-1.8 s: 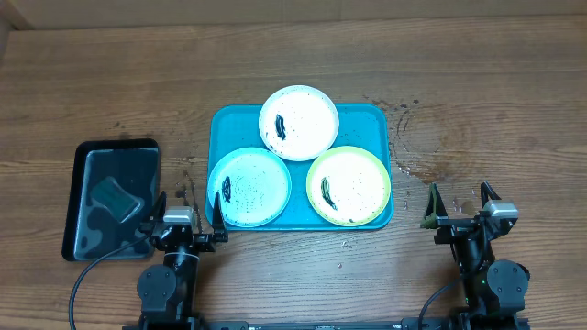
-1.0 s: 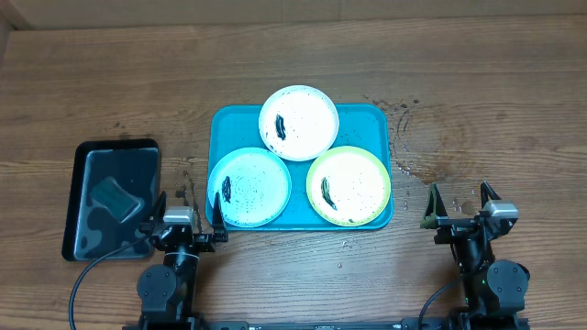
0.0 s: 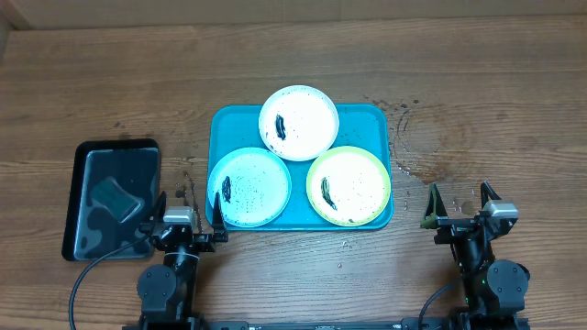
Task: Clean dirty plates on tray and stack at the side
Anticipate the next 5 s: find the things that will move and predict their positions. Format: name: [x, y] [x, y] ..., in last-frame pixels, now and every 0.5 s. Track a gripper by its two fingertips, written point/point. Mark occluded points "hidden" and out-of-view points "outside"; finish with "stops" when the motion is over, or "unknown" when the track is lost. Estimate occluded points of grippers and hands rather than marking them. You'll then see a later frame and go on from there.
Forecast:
robot's left gripper: [165, 195]/[214, 195] [165, 192]/[215, 193] [155, 179]/[212, 185] [93, 156]/[149, 141] [68, 202]/[103, 166] [93, 219]/[119, 181] [93, 224]/[115, 187] [107, 224]/[124, 192] [114, 225]/[132, 199] [112, 222]/[125, 205] [120, 216]/[120, 215]

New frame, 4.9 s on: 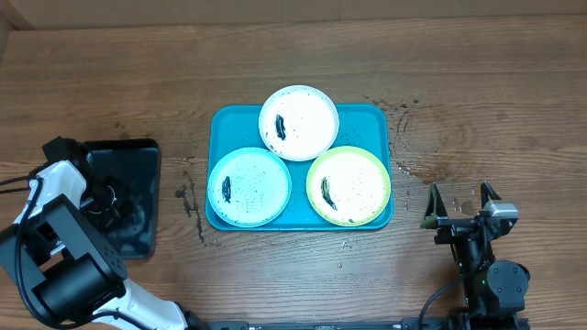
dark green sponge: [117, 202] [119, 203] [117, 204] [118, 209] [118, 213] [121, 211] [124, 211] [120, 208] [125, 208] stops
robot's left gripper: [120, 216]/[120, 215] [102, 220]/[125, 191] [109, 204]/[112, 201] [85, 206]/[111, 173] [100, 191]/[101, 189] [101, 221]/[127, 188] [115, 219]/[129, 202] [129, 214]/[131, 211] [108, 213]/[132, 179] [113, 193]/[113, 193] [89, 207]/[115, 174]

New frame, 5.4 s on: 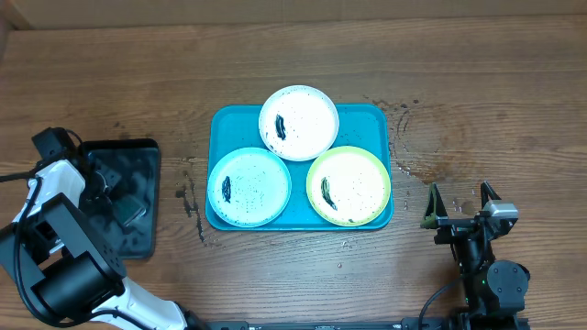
dark green sponge: [127, 210] [128, 209] [128, 207] [131, 206] [131, 204] [127, 197] [117, 183] [108, 169] [99, 154] [113, 170] [122, 185]
robot's left gripper: [101, 198]/[107, 190] [112, 223]/[136, 192] [131, 210]/[131, 209] [114, 217]/[139, 183] [126, 201]/[127, 200] [113, 186]/[113, 186] [118, 173]/[118, 173] [101, 160]/[101, 160] [99, 144]/[99, 144] [122, 175]/[122, 175] [107, 174]/[107, 174]

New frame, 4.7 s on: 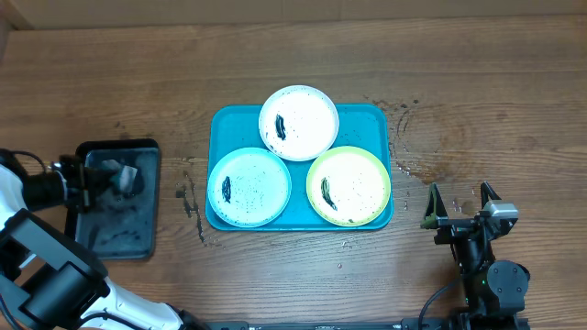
dark green sponge: [121, 177] [122, 190] [119, 189] [123, 192] [120, 192] [105, 183] [109, 167] [223, 161] [261, 178] [255, 181] [249, 184]
robot's left gripper: [120, 175]/[120, 175] [118, 190]/[118, 190] [101, 178]/[101, 178] [91, 176]/[92, 176] [119, 201]/[119, 201] [109, 191]/[110, 191] [99, 157]/[99, 156] [222, 149]/[222, 149] [259, 169]/[260, 168] [241, 181]/[280, 169] [174, 127]/[213, 102]

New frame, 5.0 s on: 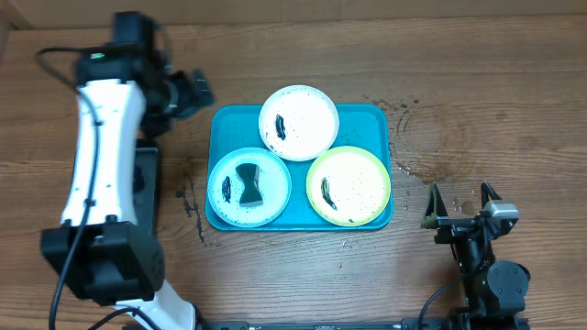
robot's left gripper: [174, 127]/[213, 102] [140, 141]/[176, 110] [139, 139]/[175, 108] [140, 139]/[175, 108] [143, 139]/[178, 108] [157, 136]/[187, 111] [165, 135]/[197, 111] [187, 135]/[222, 115] [205, 153]/[235, 137] [238, 168]/[247, 165] [238, 173]/[251, 168]
robot's right gripper: [433, 183]/[484, 182] [450, 170]/[507, 168] [456, 133]/[529, 114] [370, 79]/[406, 66] [301, 141]/[324, 136] [284, 162]/[297, 160] [286, 176]/[297, 174] [289, 179]/[294, 178] stops

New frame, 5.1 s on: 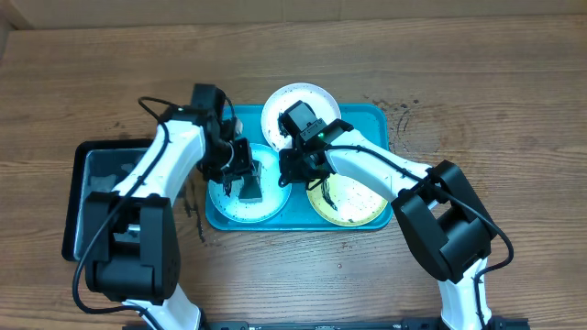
dark green sponge: [249, 181] [250, 182] [250, 182] [232, 182] [240, 174] [245, 168] [227, 156] [173, 144] [136, 157] [107, 168] [107, 168]
light blue plate: [250, 183] [250, 183] [250, 183] [249, 183] [249, 184] [250, 184] [251, 185] [244, 163] [245, 142] [247, 125] [255, 128]
robot's left gripper: [241, 177]/[254, 173] [241, 180]/[257, 176] [245, 184]/[255, 181] [218, 186]/[218, 186] [246, 158]/[246, 158] [241, 175]/[241, 175] [205, 173]/[205, 173] [133, 144]/[133, 144] [95, 160]/[95, 159] stops
robot's right gripper: [291, 180]/[291, 180] [291, 180]/[291, 180] [291, 180]/[291, 180] [292, 182]/[292, 182] [291, 183]/[291, 183] [292, 183]/[292, 183] [291, 184]/[291, 184] [293, 131]/[293, 131] [290, 97]/[291, 97] [266, 101]/[266, 101] [264, 111]/[264, 111]

